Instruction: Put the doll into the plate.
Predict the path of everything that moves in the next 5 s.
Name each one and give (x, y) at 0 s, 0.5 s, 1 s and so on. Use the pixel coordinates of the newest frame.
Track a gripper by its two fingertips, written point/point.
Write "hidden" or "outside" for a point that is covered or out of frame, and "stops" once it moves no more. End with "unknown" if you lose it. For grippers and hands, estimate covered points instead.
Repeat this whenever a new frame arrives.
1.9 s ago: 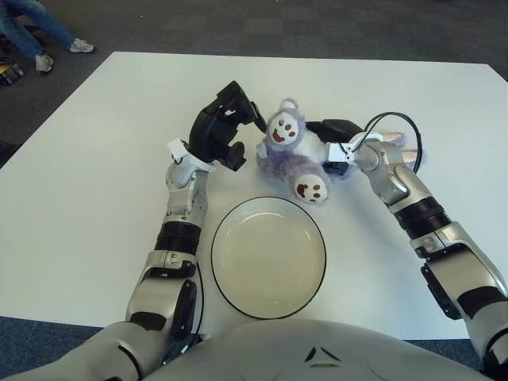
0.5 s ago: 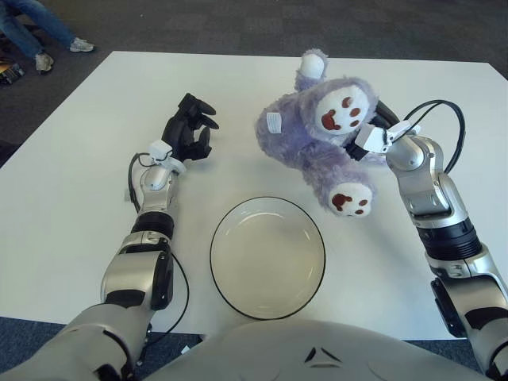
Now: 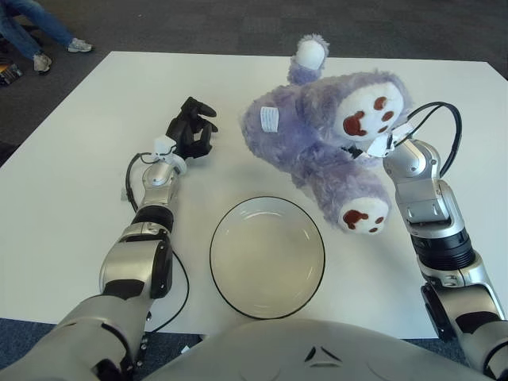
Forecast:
purple plush rabbit doll: (324, 141) (317, 160) (319, 187) (320, 204) (322, 225) (322, 234) (310, 233) (284, 236) (262, 239) (253, 240) (253, 240)
left gripper: (210, 123)/(217, 130) (210, 125)/(217, 136) (214, 123)/(221, 135) (217, 125)/(224, 137) (221, 130)/(231, 141) (225, 130)/(235, 141) stops
right gripper: (327, 146)/(321, 105) (319, 152)/(300, 106) (314, 173)/(289, 124) (311, 187)/(283, 138) (308, 201)/(278, 153) (306, 211)/(272, 163) (305, 213)/(266, 161) (311, 225)/(252, 166) (309, 227)/(250, 154) (321, 217)/(268, 134) (347, 195)/(313, 112)

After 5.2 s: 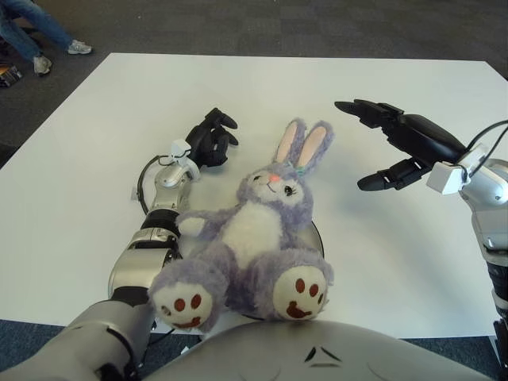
left gripper: (227, 134)/(238, 144) (225, 132)/(236, 142) (219, 129)/(230, 139) (207, 125)/(218, 135) (205, 131)/(216, 138) (206, 134)/(216, 139) (207, 138)/(219, 140) (209, 141)/(221, 141) stops
right gripper: (358, 185)/(334, 104) (352, 164)/(348, 106) (352, 149)/(357, 115) (364, 145)/(360, 136) (373, 157)/(361, 162) (378, 169)/(375, 161) (380, 171)/(378, 163) (380, 171)/(378, 164) (379, 168)/(379, 162) (381, 166)/(379, 160) (386, 163)/(382, 158)

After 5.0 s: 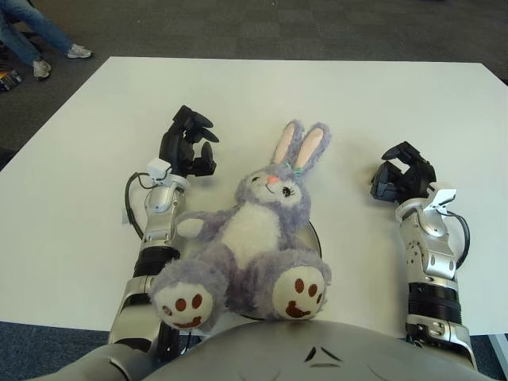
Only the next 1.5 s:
right gripper: (386, 163)/(382, 158) (385, 160)/(370, 171) (389, 160)/(373, 170) (398, 155)/(395, 151)

